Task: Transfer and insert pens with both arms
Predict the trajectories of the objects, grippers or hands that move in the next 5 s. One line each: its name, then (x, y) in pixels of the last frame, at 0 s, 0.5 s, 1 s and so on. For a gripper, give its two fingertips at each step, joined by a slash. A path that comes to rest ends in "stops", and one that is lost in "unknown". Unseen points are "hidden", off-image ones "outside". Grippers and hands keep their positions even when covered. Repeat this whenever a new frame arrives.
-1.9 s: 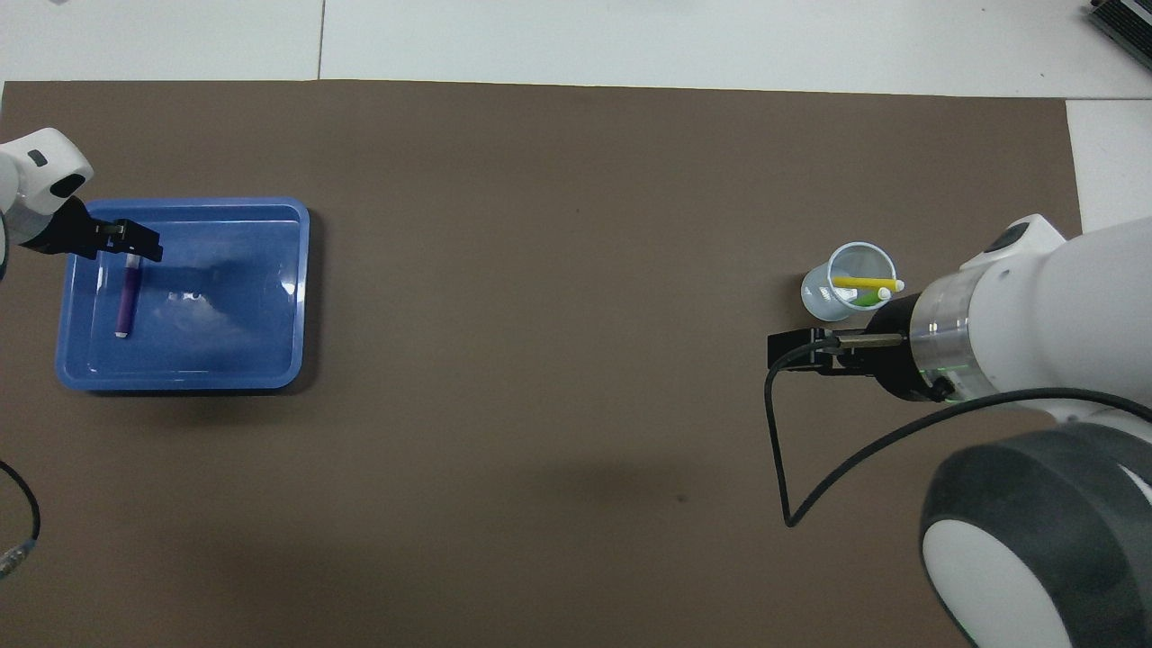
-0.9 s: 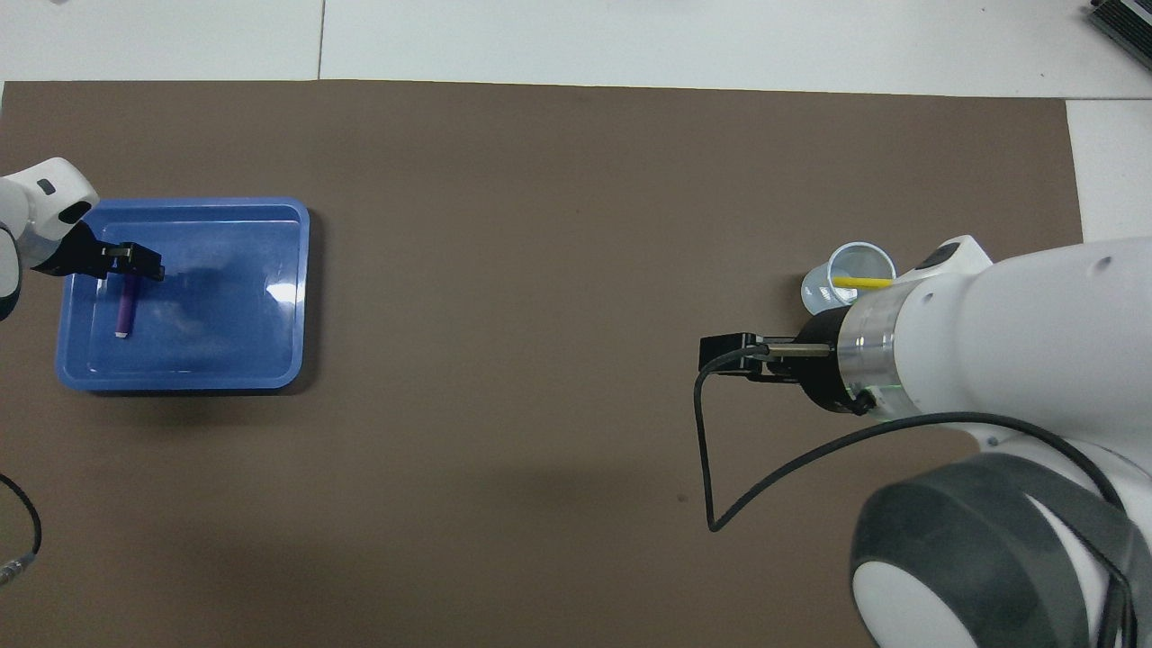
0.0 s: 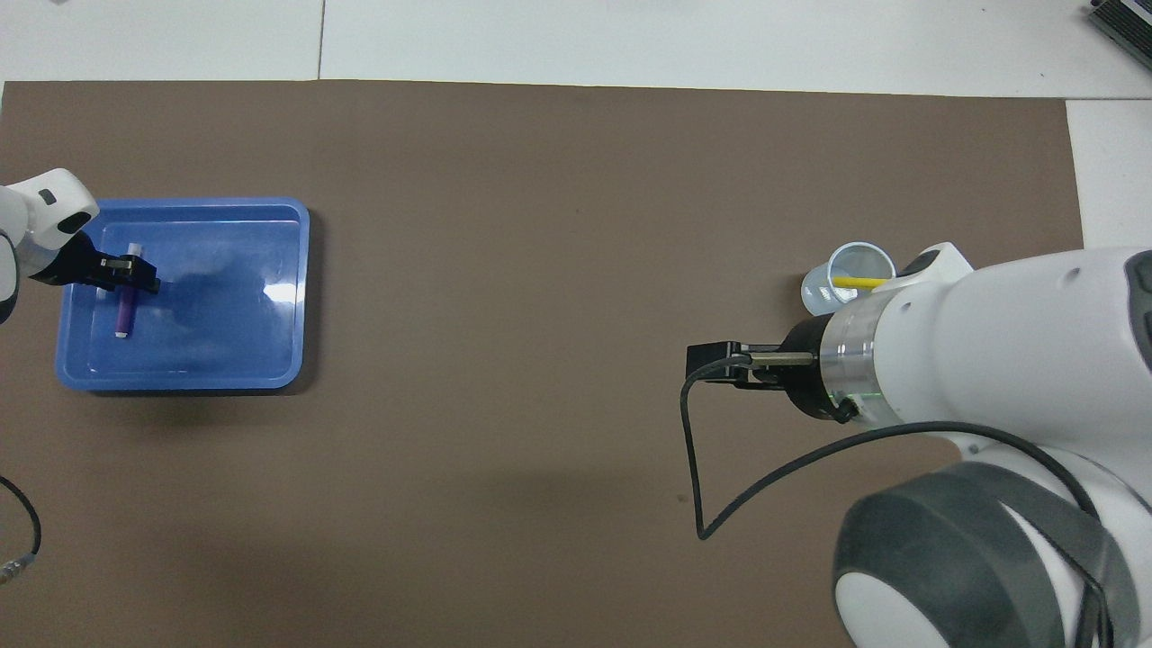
purple pen: (128, 292) (128, 292) (134, 292) (140, 293) (150, 299) (176, 311) (217, 321) (264, 323) (312, 325) (371, 330) (430, 329)
robot's left gripper: (150, 284)/(108, 282) (143, 287)/(111, 286) (135, 287)/(121, 286) (136, 287)/(125, 287) (151, 295)/(141, 295) (177, 307)/(167, 308) (222, 317)/(212, 321) (268, 312)/(257, 319) (318, 315)/(307, 324) (381, 322)/(372, 332) (439, 324)/(432, 336)
robot's right gripper: (782, 378)/(697, 370) (782, 378)/(697, 370) (781, 378)/(696, 370) (746, 379)/(663, 361) (705, 375)/(624, 353) (687, 364)/(607, 342) (671, 353)/(593, 331) (667, 354)/(588, 333) (643, 358)/(566, 332) (604, 353)/(530, 325) (568, 352)/(495, 324)

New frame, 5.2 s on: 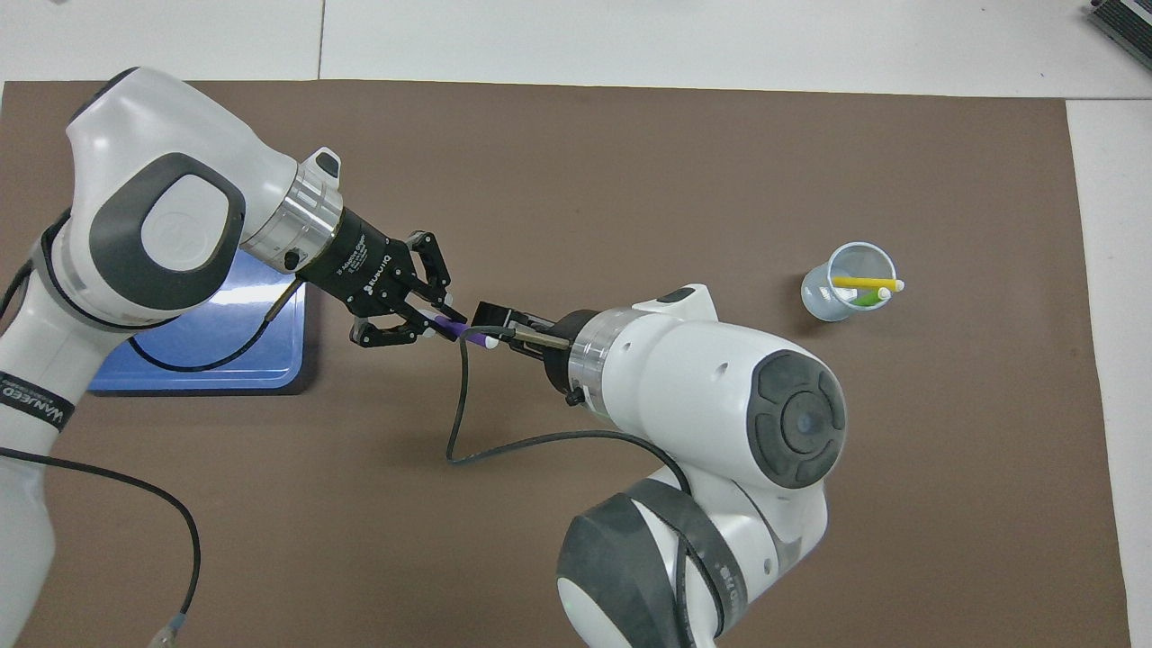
purple pen: (454, 326) (494, 326) (503, 323) (513, 320) (520, 319) (524, 319) (549, 322) (651, 320) (769, 316) (853, 301) (876, 271)
robot's left gripper: (458, 319)/(451, 332) (494, 309)/(488, 322) (500, 305)/(495, 319) (509, 311)/(503, 324) (509, 311)/(504, 324) (513, 290)/(492, 339) (490, 281)/(454, 354) (419, 308)/(367, 376) (343, 318)/(275, 370) (279, 319)/(203, 350) (249, 307)/(169, 311)
robot's right gripper: (560, 349)/(488, 322) (550, 346)/(491, 324) (551, 337)/(502, 319) (551, 324)/(515, 311) (538, 319)/(522, 313) (539, 318)/(523, 312) (551, 323)/(535, 319) (666, 310)/(650, 311) (794, 316)/(779, 320) (895, 280)/(880, 285) (914, 249)/(899, 253)

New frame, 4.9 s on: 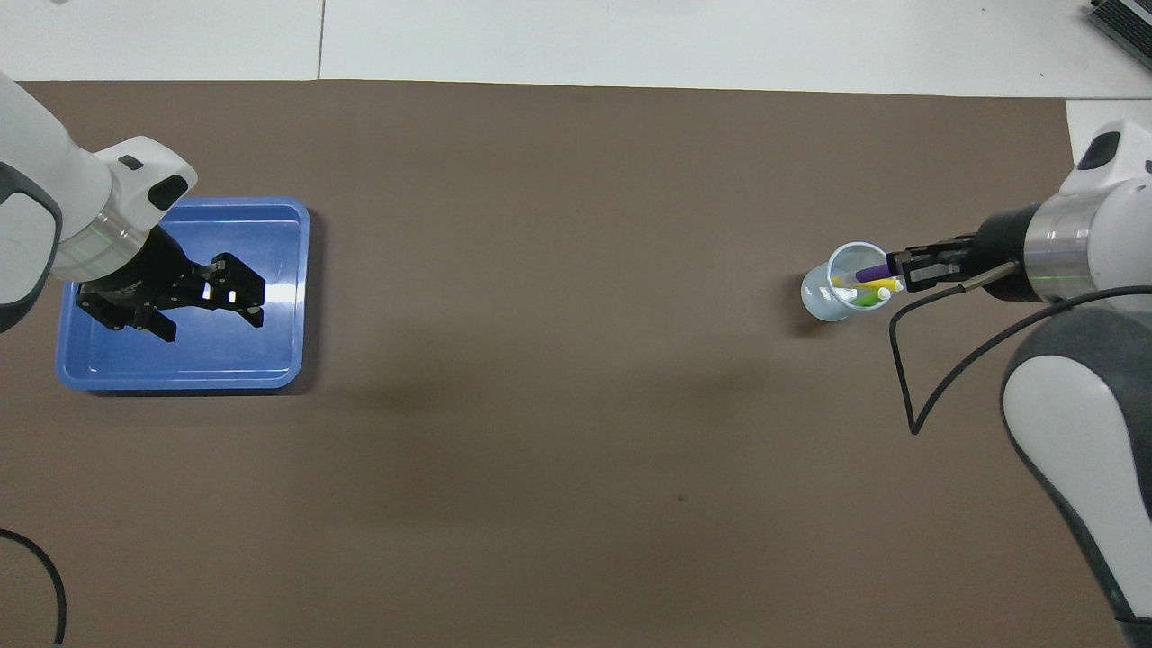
purple pen: (875, 274) (880, 265) (876, 273) (872, 277) (868, 280) (858, 289) (848, 297) stops
robot's left gripper: (254, 316)/(172, 328) (229, 298)/(149, 296) (187, 285)/(106, 290) (191, 272)/(95, 279) (150, 269)/(53, 284) (160, 264)/(63, 288) (160, 264)/(63, 289) (161, 265)/(63, 289) (179, 272)/(80, 297) (192, 275)/(93, 298) (186, 280)/(86, 292)
robot's right gripper: (911, 255)/(895, 260) (920, 249)/(905, 253) (910, 257)/(894, 262) (909, 258)/(894, 262) (905, 262)/(891, 266) (916, 260)/(877, 271) (923, 258)/(873, 273) (944, 250)/(878, 269) (996, 246)/(919, 266) (1047, 276)/(962, 295) (1091, 321)/(997, 340)

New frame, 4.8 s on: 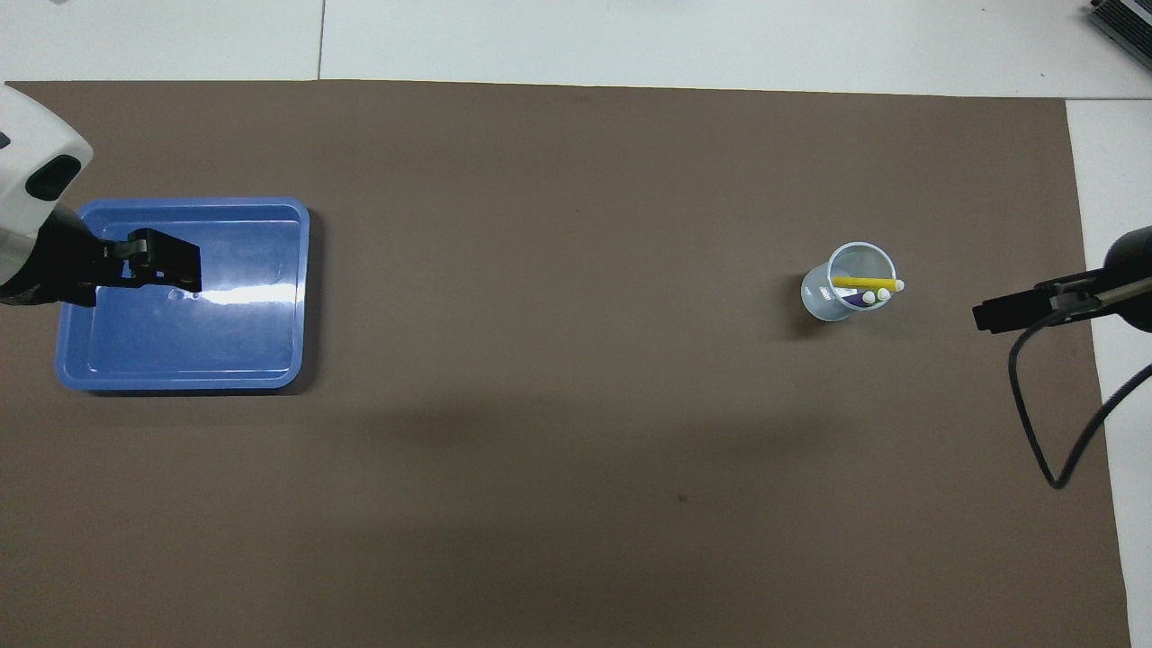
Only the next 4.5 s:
robot's right gripper: (1074, 297)/(984, 317) (1102, 350)/(1003, 367) (1085, 360)/(987, 380) (1057, 371)/(959, 392) (1066, 371)/(969, 391) (1063, 372)/(966, 393) (1066, 375)/(969, 394) (1067, 345)/(971, 363) (1069, 340)/(973, 356) (1079, 341)/(983, 356)

